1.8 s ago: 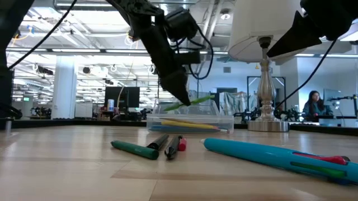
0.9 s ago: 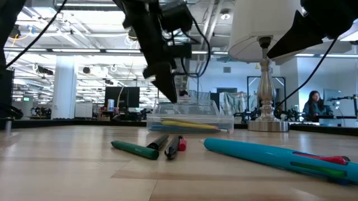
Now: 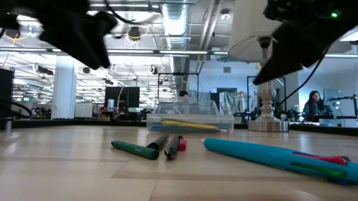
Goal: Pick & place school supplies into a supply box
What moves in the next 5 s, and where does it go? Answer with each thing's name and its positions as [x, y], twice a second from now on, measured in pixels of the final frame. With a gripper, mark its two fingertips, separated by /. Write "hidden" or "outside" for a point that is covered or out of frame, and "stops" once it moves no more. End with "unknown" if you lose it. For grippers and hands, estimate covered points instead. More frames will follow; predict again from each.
large turquoise multicolor pen: [284, 159] [284, 159] [284, 159] [284, 159] [284, 159] [284, 159] [284, 159] [282, 156] [283, 153] [289, 152] [306, 150]
robot's left gripper: [110, 67]/[101, 69] [89, 52]/[80, 52] [80, 54]/[69, 54] [80, 54]/[69, 54] [80, 54]/[69, 54] [80, 54]/[69, 54] [80, 54]/[69, 54] [80, 54]/[69, 54] [80, 54]/[69, 54] [80, 54]/[69, 54] [79, 57]/[68, 57]
robot's right gripper: [256, 84]/[258, 83] [231, 66]/[234, 70] [244, 77]/[244, 85] [235, 108]/[238, 114] [241, 121]/[243, 127] [239, 124]/[244, 132] [241, 126]/[248, 137] [237, 137]/[244, 145] [246, 165]/[247, 166] [273, 184]/[267, 178] [302, 168]/[293, 163]

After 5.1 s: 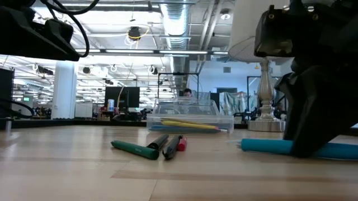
large turquoise multicolor pen: [308, 149] [313, 148] [313, 147] [312, 147] [290, 139] [270, 132] [244, 107] [228, 103] [212, 100] [196, 97] [196, 102]
robot's right gripper: [304, 166]/[295, 161] [321, 171]/[308, 163] [322, 169]/[315, 165] [314, 166]/[308, 163] [281, 146]/[278, 144] [261, 138]/[259, 135] [237, 112]/[236, 111] [203, 90]/[204, 88] [193, 97]/[195, 96] [192, 99]/[193, 98] [191, 100]/[192, 99]

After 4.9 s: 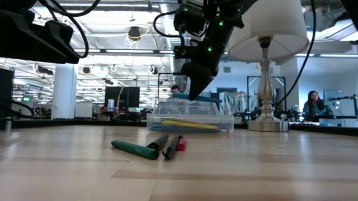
large turquoise multicolor pen: [195, 98] [200, 121] stops
dark green pen: [135, 150] [135, 150] [135, 150] [135, 150] [135, 150] [136, 149] [137, 148] [137, 148] [135, 146] [126, 144] [110, 141]
black pen: [172, 146] [172, 146] [172, 146] [172, 146] [172, 146] [173, 146] [173, 146] [177, 146] [181, 146] stops
robot's left gripper: [78, 60]/[67, 60] [78, 60]/[67, 60] [78, 68]/[68, 67] [100, 74]/[89, 75] [125, 85]/[112, 87] [150, 129]/[134, 135] [144, 145]/[128, 149] [132, 153]/[130, 153] [123, 166]/[119, 167] [115, 163]/[112, 164] [99, 159]/[97, 159]
robot's right gripper: [191, 100]/[192, 99] [190, 102]/[194, 100] [190, 98]/[193, 94] [207, 75]/[208, 73] [244, 23]/[238, 28] [275, 5]/[262, 12] outside/[263, 6] stops

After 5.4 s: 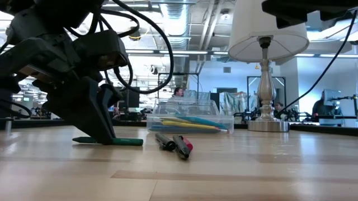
dark green pen: [108, 141] [107, 141] [94, 138] [91, 137] [100, 128] [125, 116] [157, 101] [173, 99] [177, 113] [180, 123] [180, 124]
robot's left gripper: [98, 159]/[96, 160] [97, 159]/[95, 160] [85, 153]/[84, 153] [89, 142]/[87, 143] [99, 133]/[99, 134] [126, 109]/[126, 110] [163, 97]/[163, 98] [175, 99]/[175, 100] [176, 97]/[176, 100] [171, 79]/[169, 83] [120, 77]/[115, 82]
robot's right gripper: [276, 0]/[263, 7] [277, 2]/[264, 9] [277, 4]/[264, 11] [277, 4]/[264, 11] [277, 5]/[264, 11] [276, 5]/[263, 12] [270, 13]/[258, 19] [270, 14]/[259, 20] [270, 15]/[259, 20] [243, 51]/[238, 55] [193, 60]/[193, 67]

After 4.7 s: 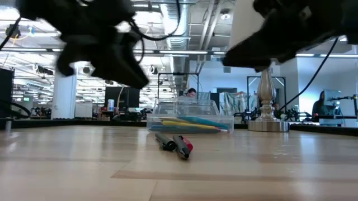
robot's left gripper: [150, 81]/[145, 86] [107, 63]/[102, 70] [99, 54]/[94, 62] stops
robot's right gripper: [227, 59]/[224, 64] [166, 75]/[170, 81] [174, 100]/[181, 103] [183, 120]/[190, 122] [180, 123]/[187, 124] [182, 125]/[189, 126] [182, 125]/[189, 126] [185, 127]/[192, 127] [184, 124]/[191, 124] [181, 118]/[188, 118] [180, 134]/[187, 133]

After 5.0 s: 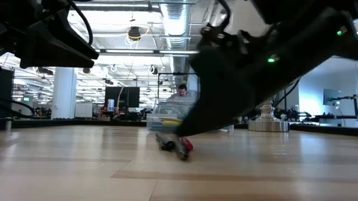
black pen: [164, 141] [148, 140] [141, 140] stops
black pen: [180, 147] [144, 148] [129, 148] stops
red pen: [186, 143] [189, 144] [205, 143] [214, 141] stops
robot's left gripper: [98, 57]/[93, 64] [96, 60]/[92, 68] [96, 60]/[92, 68] [96, 61]/[91, 69] [96, 62]/[91, 69] [95, 63]/[90, 70] [95, 63]/[90, 70] [96, 64]/[91, 71] [99, 72]/[94, 79] stops
robot's right gripper: [180, 134]/[187, 133] [180, 142]/[187, 140] [195, 160]/[200, 156] [221, 164]/[221, 156] [246, 161]/[244, 153] [239, 158]/[235, 152] [231, 159]/[227, 155] [213, 156]/[210, 152] [215, 156]/[215, 155] [220, 157]/[220, 157] [219, 155]/[219, 155]

